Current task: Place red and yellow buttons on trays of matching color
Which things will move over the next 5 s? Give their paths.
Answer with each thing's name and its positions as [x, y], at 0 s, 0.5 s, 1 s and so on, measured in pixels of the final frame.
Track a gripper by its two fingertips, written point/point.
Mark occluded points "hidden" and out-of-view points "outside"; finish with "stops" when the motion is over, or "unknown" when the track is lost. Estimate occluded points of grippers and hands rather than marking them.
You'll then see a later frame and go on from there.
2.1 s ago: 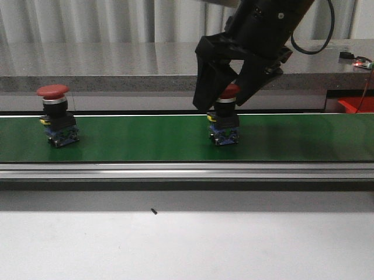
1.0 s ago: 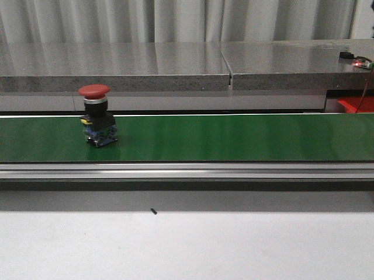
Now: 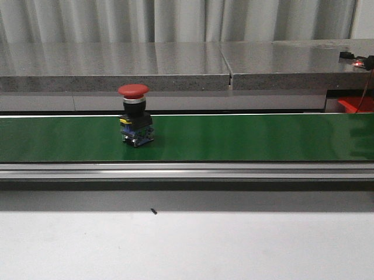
red push button: [136, 116] [154, 116] [169, 116] [186, 116] [205, 115] [223, 115] [240, 115] [257, 107] [277, 68] hidden hidden
robot's right gripper: outside outside outside [373, 10]/outside [353, 40]/outside [285, 64]/[317, 65] [255, 91]/[285, 91] [241, 97]/[267, 96] [251, 75]/[269, 76] outside outside

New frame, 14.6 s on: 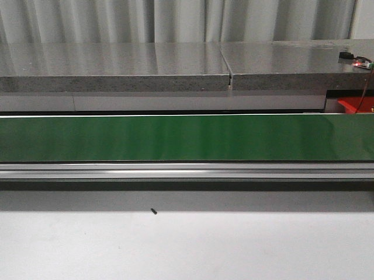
yellow push button: hidden hidden hidden hidden hidden [3, 120] [12, 114] [25, 113] [41, 113] [57, 113] [74, 113]

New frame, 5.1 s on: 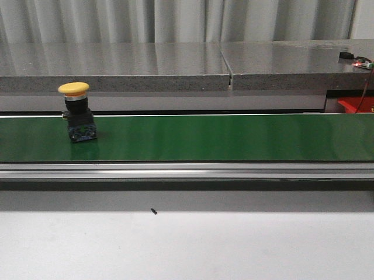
yellow push button: [78, 113] [95, 112] [112, 112] [129, 112] [146, 112] [163, 112] [180, 112] [197, 112] [214, 111] [232, 111] [269, 80]
yellow push button: hidden hidden hidden hidden [2, 124] [5, 119] [14, 115] [28, 114] [43, 114] [60, 114] [77, 114]
robot's right gripper: outside outside outside outside outside outside outside [331, 44]/[370, 52] [236, 80]/[269, 82] [221, 98]/[248, 97] [243, 89]/[261, 88]

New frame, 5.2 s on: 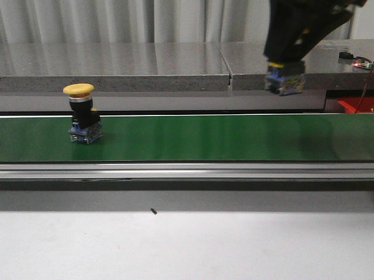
yellow push button: [83, 114] [100, 114] [117, 114] [135, 113] [152, 113] [170, 113] [187, 113] [204, 113] [222, 113] [241, 112] [260, 107]
robot's right gripper: [281, 48]/[301, 48] outside outside outside outside outside outside [356, 36]/outside [251, 88]/[285, 88] [223, 95]/[254, 95] [236, 103]/[256, 102]

